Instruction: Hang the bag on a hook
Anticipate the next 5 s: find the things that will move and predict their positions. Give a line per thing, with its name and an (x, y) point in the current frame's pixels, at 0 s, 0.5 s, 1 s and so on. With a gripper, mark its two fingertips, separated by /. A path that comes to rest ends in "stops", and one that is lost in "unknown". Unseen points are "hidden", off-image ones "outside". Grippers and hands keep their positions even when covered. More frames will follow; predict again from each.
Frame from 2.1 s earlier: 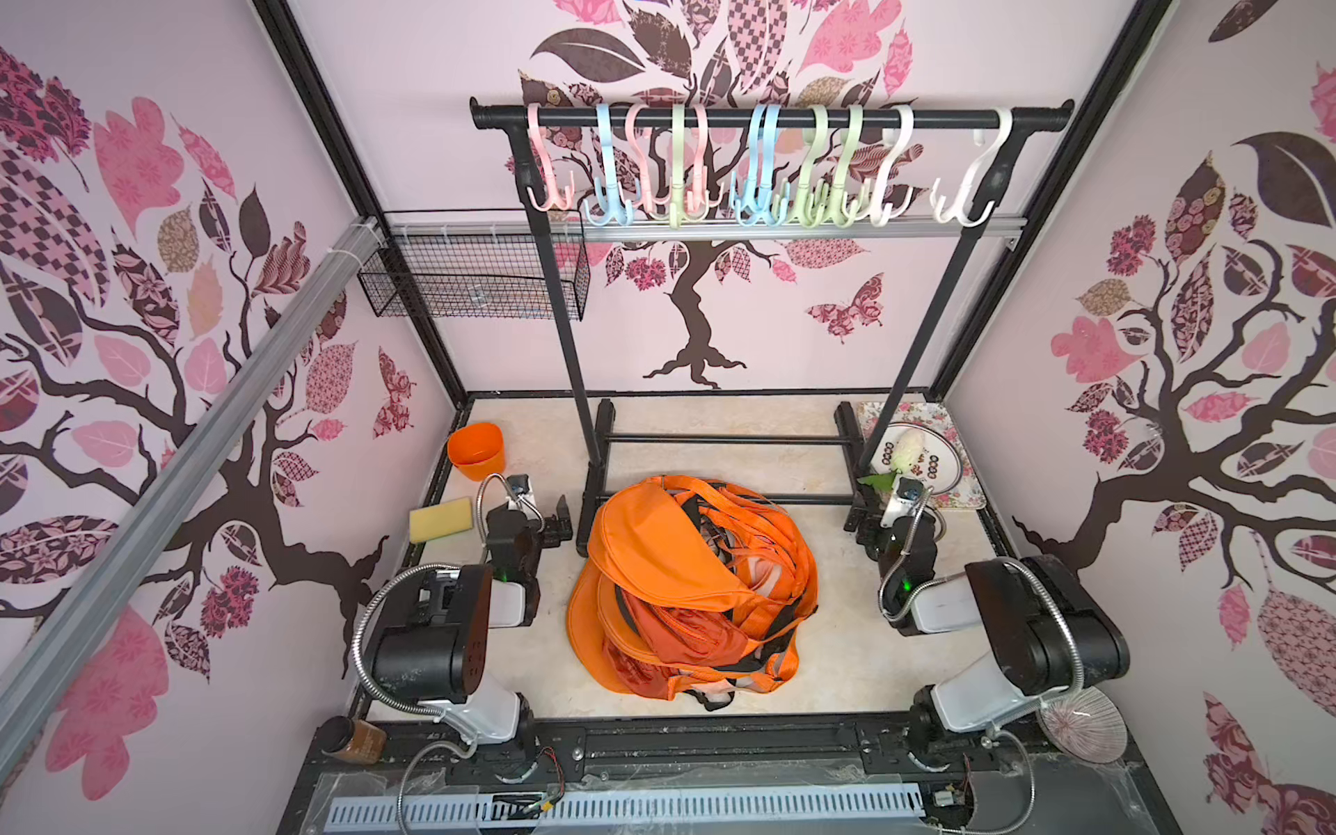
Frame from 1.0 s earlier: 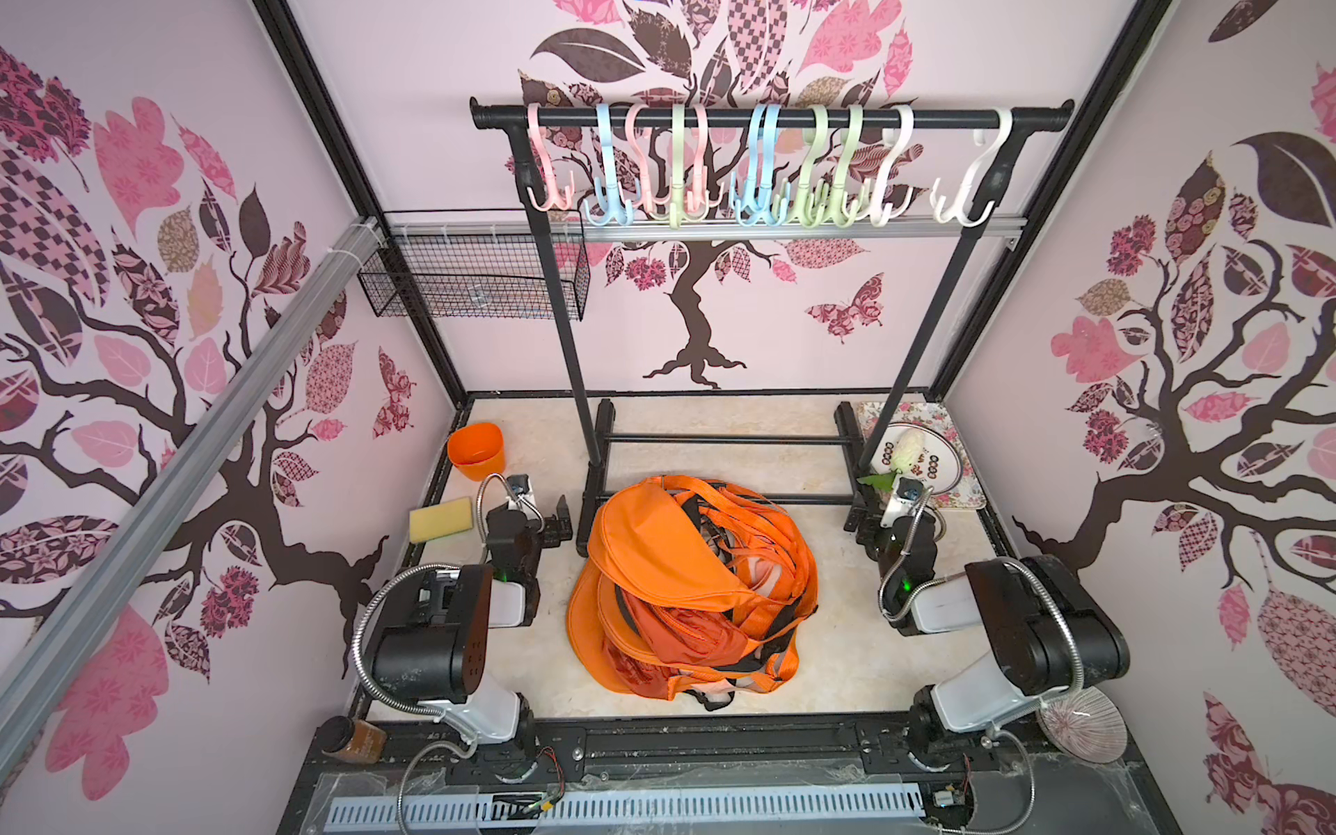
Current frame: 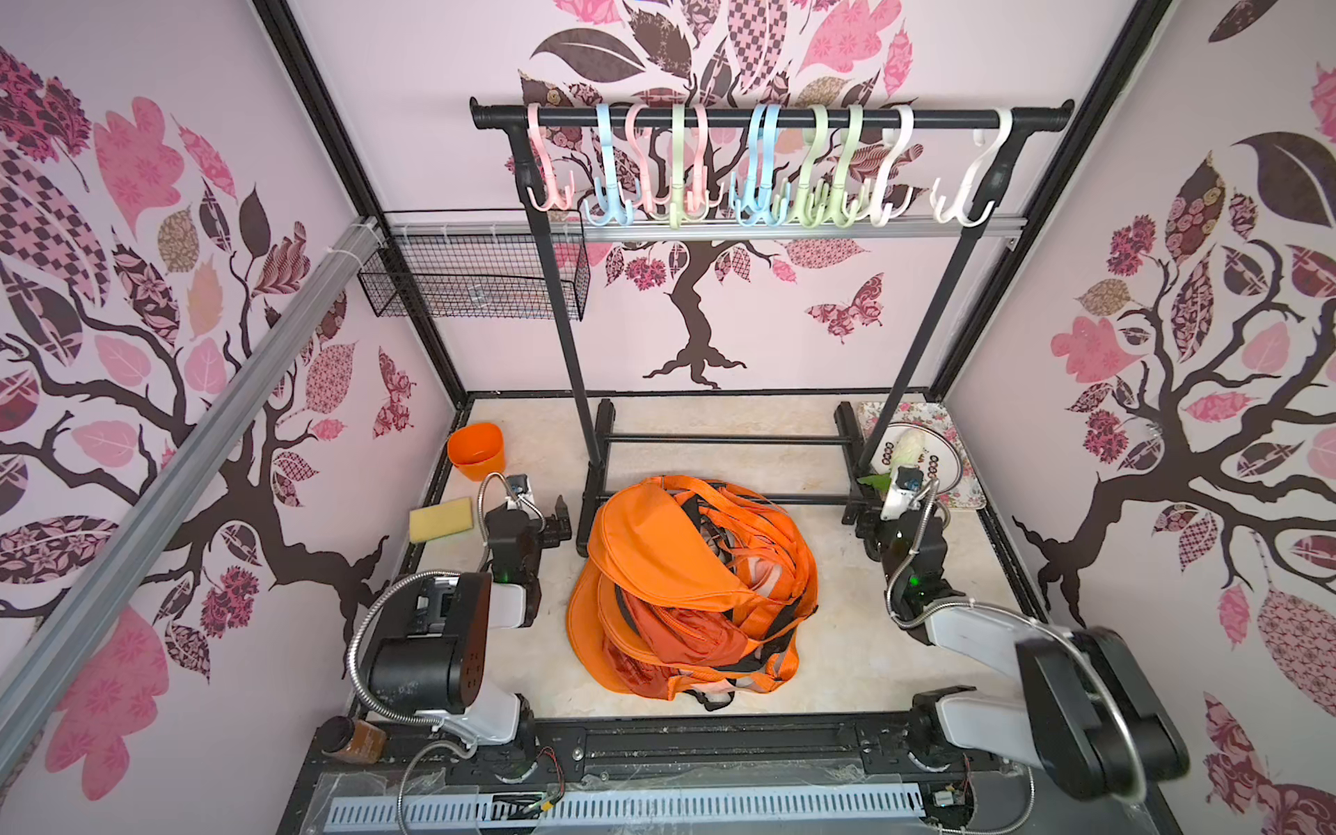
bright orange crescent bag: (672, 543) (672, 543) (672, 543) (672, 543) (670, 513) (662, 482) (655, 482) (655, 482) (655, 484) (668, 476) (741, 430)
left gripper: (562, 497)/(568, 534) (566, 438)/(576, 474) (632, 507)/(637, 549) (626, 514)/(630, 547) (627, 488)/(628, 506) (628, 456)/(626, 471) (623, 453)/(621, 467) (622, 454)/(620, 469) (622, 459)/(620, 472) (633, 458)/(631, 471) (691, 438)/(691, 448)
right gripper: (852, 501)/(845, 524) (841, 480)/(839, 509) (829, 499)/(825, 532) (822, 507)/(820, 539) (828, 496)/(822, 529) (800, 498)/(796, 529) (767, 507)/(767, 535) (758, 507)/(758, 533) (749, 509)/(750, 528) (765, 492)/(765, 501) (876, 374)/(870, 387)

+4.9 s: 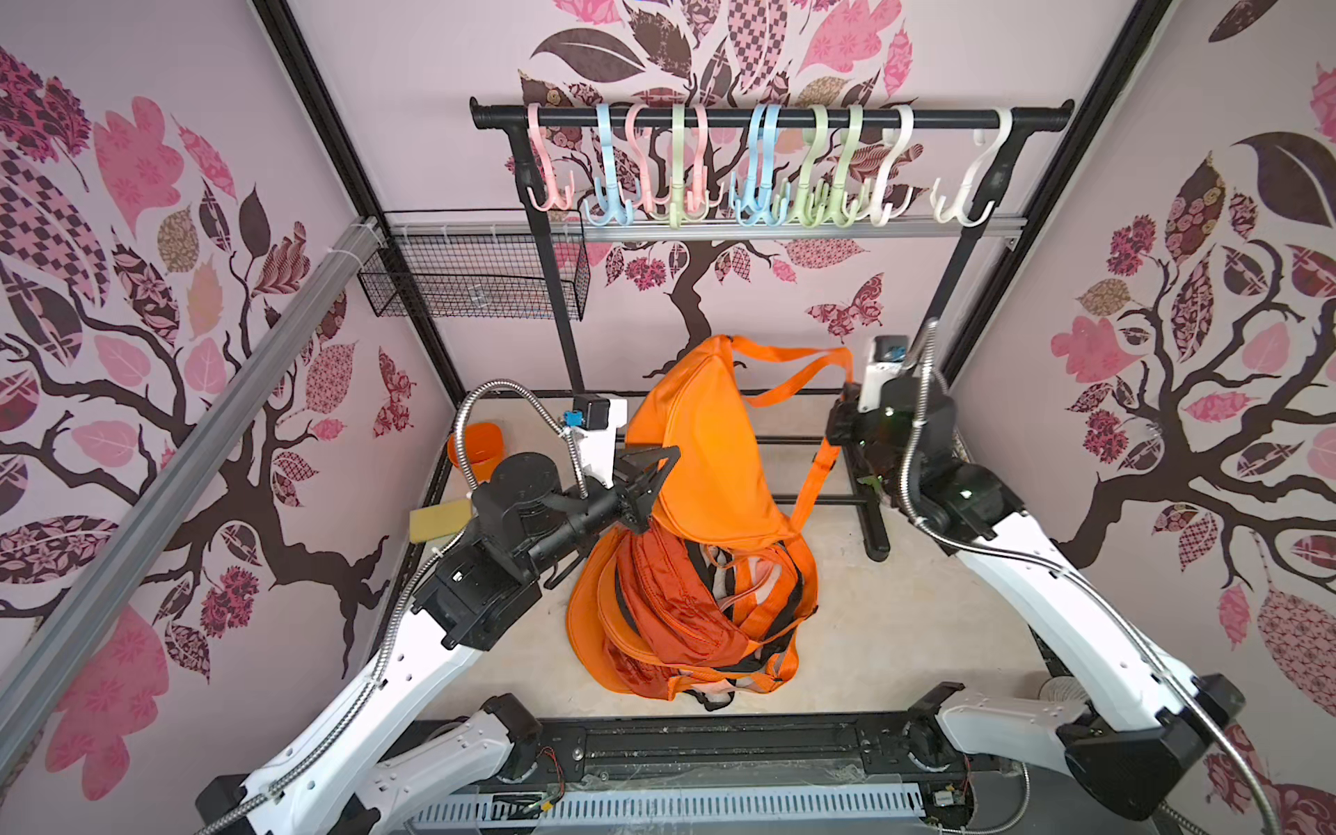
bright orange crescent bag: (720, 445) (822, 372) (831, 333) (827, 335) (817, 343) (810, 342) (803, 327) (812, 334) (805, 341) (793, 347) (826, 385)
white plastic hook: (975, 173) (975, 173) (973, 172) (967, 168) (960, 167) (958, 167) (958, 166) (956, 163) (949, 161) (940, 159) (923, 165)
left gripper: (676, 447)/(676, 457) (751, 403)/(751, 413) (774, 378)/(774, 389) (784, 376)/(784, 386) (781, 375)/(781, 386) (767, 371)/(767, 382) (749, 363)/(749, 373) (758, 372)/(758, 382) (755, 374)/(755, 384) (750, 377)/(752, 388) (732, 402)/(756, 417)
right gripper: (843, 397)/(837, 409) (1008, 286)/(1000, 299) (1019, 228)/(1010, 240) (985, 245)/(976, 257) (955, 278)/(947, 291) (969, 262)/(962, 276) (1000, 224)/(994, 239) (989, 228)/(981, 242) (953, 231)/(947, 245) (933, 246)/(929, 261) (928, 278)/(924, 292)

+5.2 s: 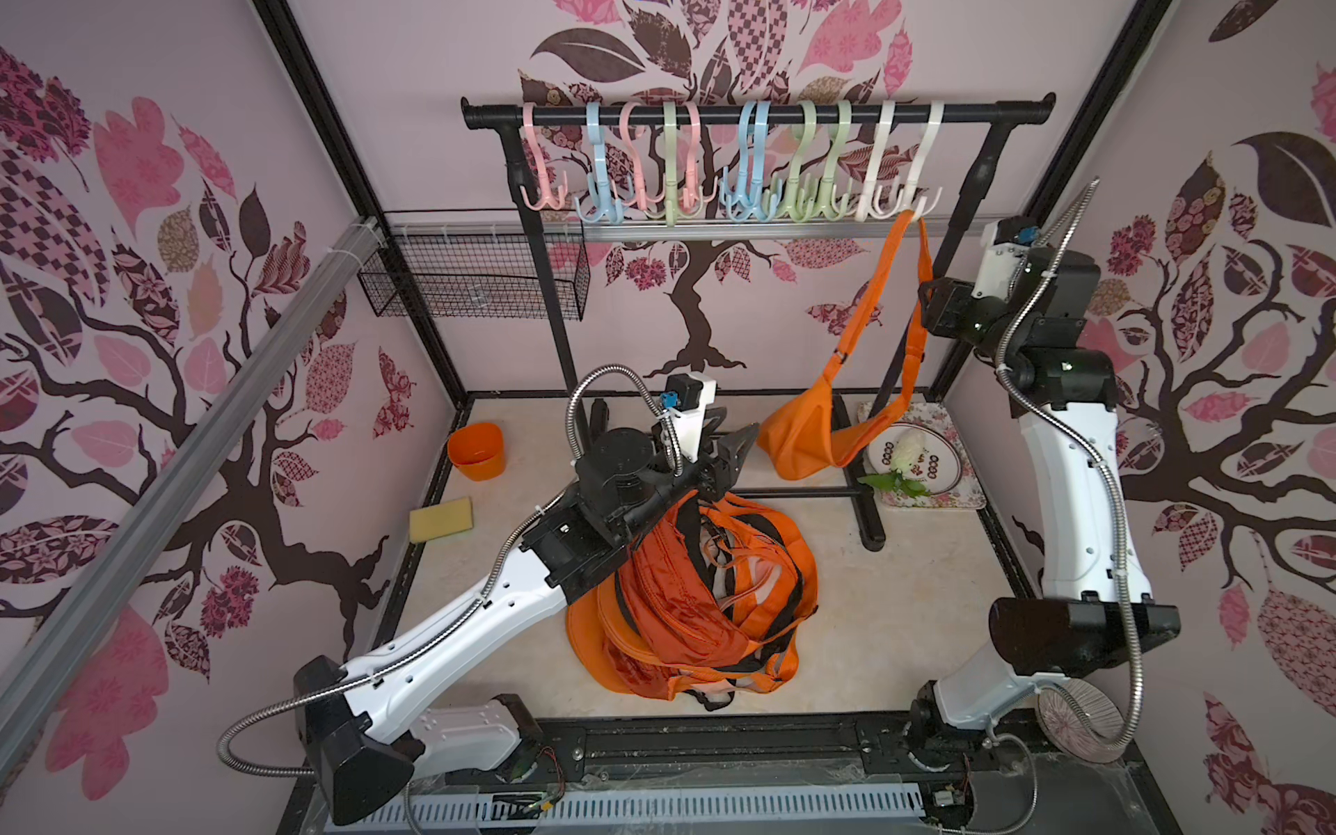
bright orange crescent bag: (839, 401) (869, 386) (837, 364) (856, 378) (866, 385) (855, 379) stops
dark orange bag with buckle: (691, 589) (691, 589) (691, 589) (691, 589) (691, 587) (692, 579) (693, 574) (693, 574) (696, 563) (728, 521) (769, 461)
left gripper: (724, 411)/(758, 428) (702, 424)/(729, 446) (666, 473)/(664, 512) (650, 512)/(655, 548) (655, 521)/(661, 551) (654, 516)/(656, 538) (653, 514)/(653, 530) (653, 514)/(653, 530) (655, 506)/(653, 521) (672, 476)/(671, 488) (695, 432)/(695, 443)
right gripper: (927, 290)/(923, 305) (922, 322)/(914, 361) (861, 425)/(857, 461) (822, 478)/(824, 508) (801, 501)/(800, 528) (797, 510)/(795, 536) (794, 518)/(790, 542) (795, 527)/(792, 543) (815, 506)/(812, 519) (860, 424)/(855, 438) (899, 320)/(892, 334)

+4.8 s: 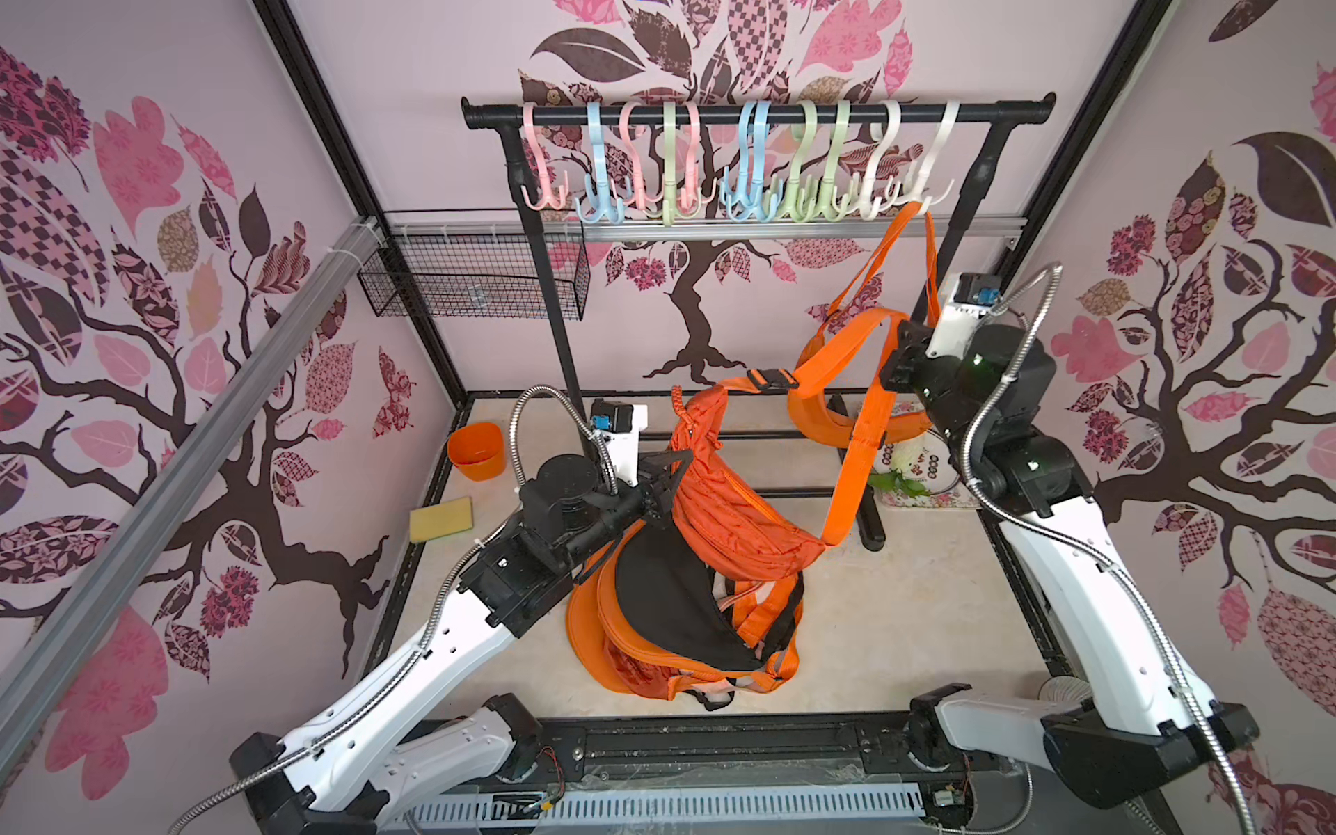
dark orange bag with buckle: (758, 486) (785, 424) (793, 393) (786, 394) (775, 408) (790, 405) (796, 365) (794, 350) (800, 359) (805, 368) (808, 376)
left gripper: (689, 451)/(689, 461) (704, 405)/(704, 415) (711, 382)/(711, 392) (709, 376)/(709, 386) (709, 387)/(709, 398) (710, 407)/(725, 417) (691, 430)/(719, 438) (668, 463)/(692, 474) (650, 501)/(666, 519) (632, 539)/(640, 565) (632, 539)/(635, 557)
right gripper: (891, 359)/(885, 374) (911, 261)/(903, 275) (906, 223)/(899, 238) (889, 228)/(883, 242) (876, 262)/(870, 277) (867, 288)/(864, 309) (868, 326)/(865, 363) (858, 380)/(855, 421) (838, 429)/(836, 466) (818, 479)/(818, 511) (814, 488)/(814, 520)

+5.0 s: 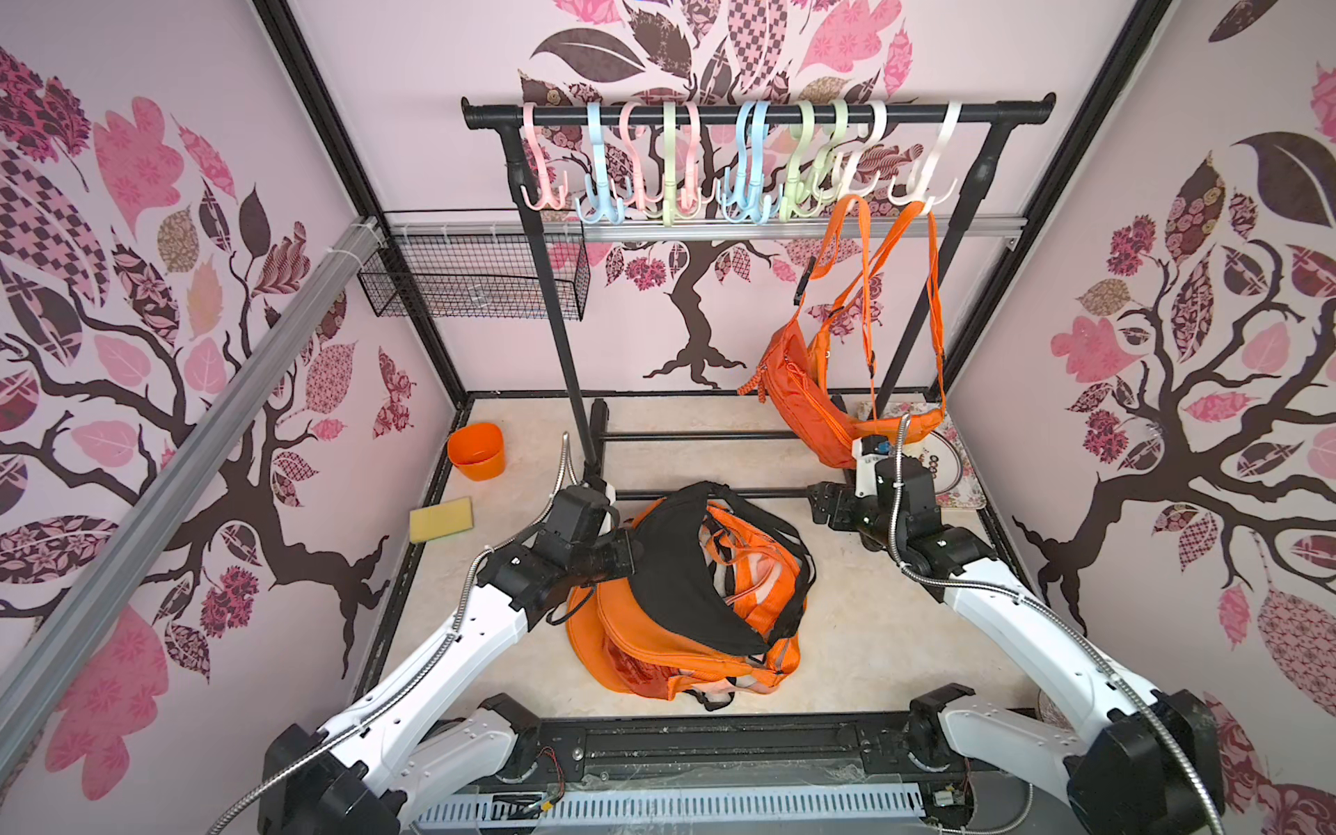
black crescent bag: (693, 570) (681, 528) (670, 520) (656, 518) (648, 518) (644, 516) (646, 504) (651, 484) (662, 397) (668, 367) (674, 372)
left gripper: (632, 539)/(635, 557) (637, 495)/(637, 509) (630, 488)/(630, 503) (613, 488)/(613, 503) (603, 490)/(603, 505) (600, 489)/(600, 504) (597, 484)/(597, 498) (593, 476)/(593, 488) (580, 432)/(584, 443) (605, 411)/(609, 422) (625, 407)/(628, 417)
right gripper: (814, 488)/(814, 520) (802, 507)/(802, 536) (789, 514)/(789, 543) (779, 515)/(780, 543) (763, 509)/(765, 538) (760, 523)/(762, 539) (769, 508)/(770, 519) (785, 470)/(783, 482) (843, 311)/(837, 324) (820, 242)/(812, 255) (799, 247)/(792, 259)

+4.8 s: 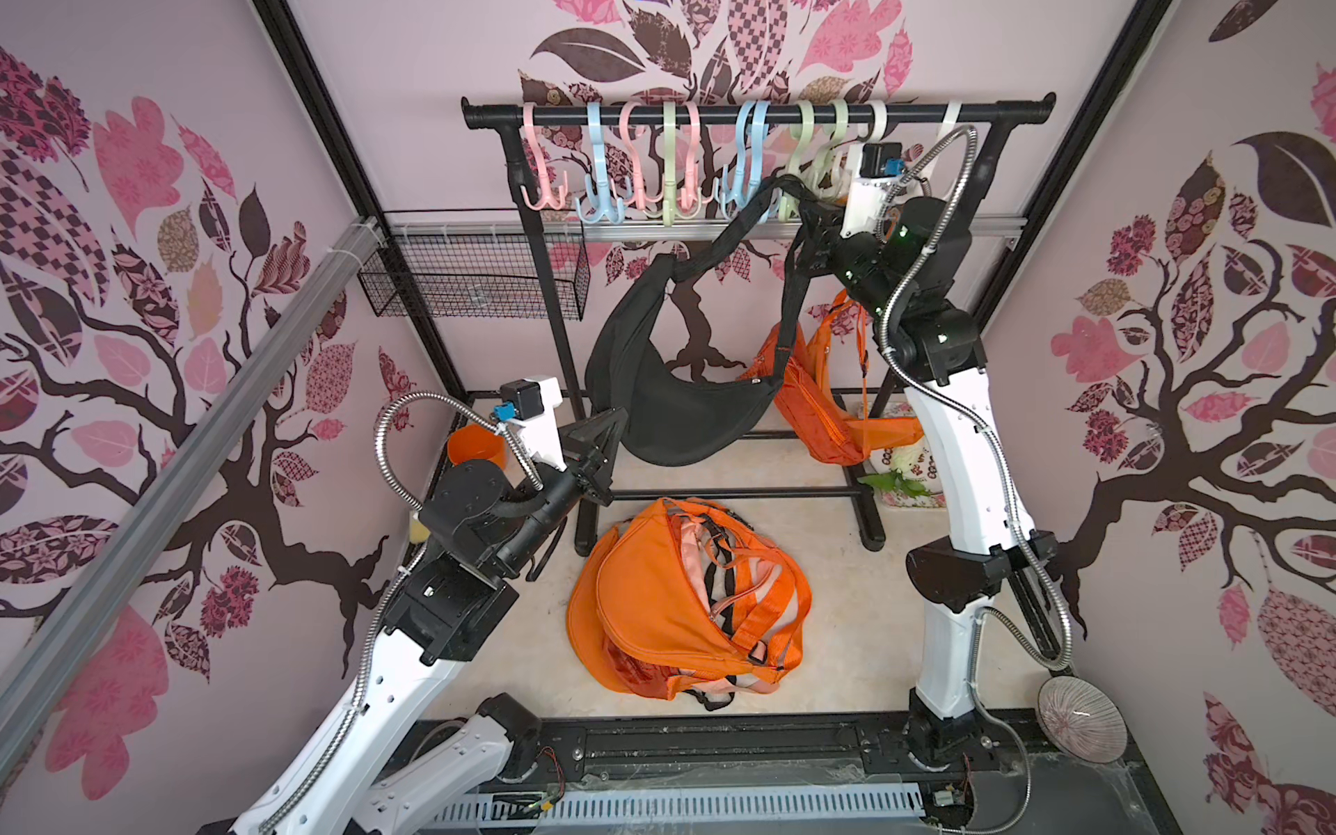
dark orange bag with buckle: (808, 376) (808, 376) (808, 376) (825, 380) (839, 384) (850, 389) (849, 385) (842, 376) (834, 367) stops
black crescent bag: (672, 372) (676, 372) (685, 384) (725, 400) (750, 401) (753, 380) (756, 372) (760, 374) (763, 375) (761, 373) (755, 367)
second bright orange crescent bag: (681, 597) (681, 597) (681, 597) (681, 597) (681, 597) (681, 597) (681, 597) (681, 597) (681, 597) (676, 591) (669, 565)
white plastic hook: (856, 157) (856, 157) (858, 157) (880, 158) (894, 159) stops
left gripper: (620, 409)/(624, 420) (632, 403)/(635, 413) (647, 413)/(649, 424) (671, 438)/(674, 449) (681, 456)/(691, 465) (672, 464)/(697, 470) (655, 485)/(682, 496) (633, 513)/(653, 537) (612, 541)/(624, 578) (611, 542)/(616, 561) (613, 510)/(616, 525)
right gripper: (808, 244)/(802, 257) (785, 250)/(779, 263) (779, 292)/(777, 307) (820, 300)/(817, 315) (842, 313)/(839, 332) (832, 332)/(835, 365) (820, 378)/(823, 414) (805, 440)/(808, 473) (790, 503)/(792, 533) (789, 516)/(791, 545) (787, 526)/(791, 555)

